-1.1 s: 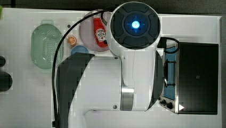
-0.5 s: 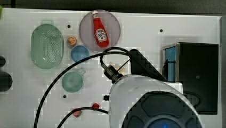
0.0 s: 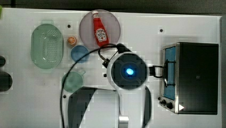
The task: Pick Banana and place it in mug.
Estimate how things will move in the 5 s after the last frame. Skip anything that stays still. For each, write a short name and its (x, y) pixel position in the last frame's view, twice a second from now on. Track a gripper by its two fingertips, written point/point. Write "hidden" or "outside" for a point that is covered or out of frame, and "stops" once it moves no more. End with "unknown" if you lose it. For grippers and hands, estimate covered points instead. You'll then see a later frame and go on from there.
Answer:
gripper: (128, 82)/(111, 68) (126, 80)/(112, 72) (126, 76)/(112, 70) (123, 79)/(109, 74) (121, 79)/(110, 74) (117, 75)/(111, 73) (121, 80)/(115, 78) (122, 69)/(113, 66) (100, 71)/(91, 67) (66, 85)/(58, 80) (69, 85)/(63, 80)

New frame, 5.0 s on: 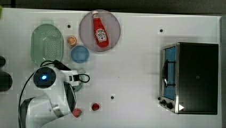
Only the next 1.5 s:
gripper: (68, 85)/(62, 80) (76, 89)/(66, 80) (74, 84)/(61, 73) (90, 81)/(73, 65)

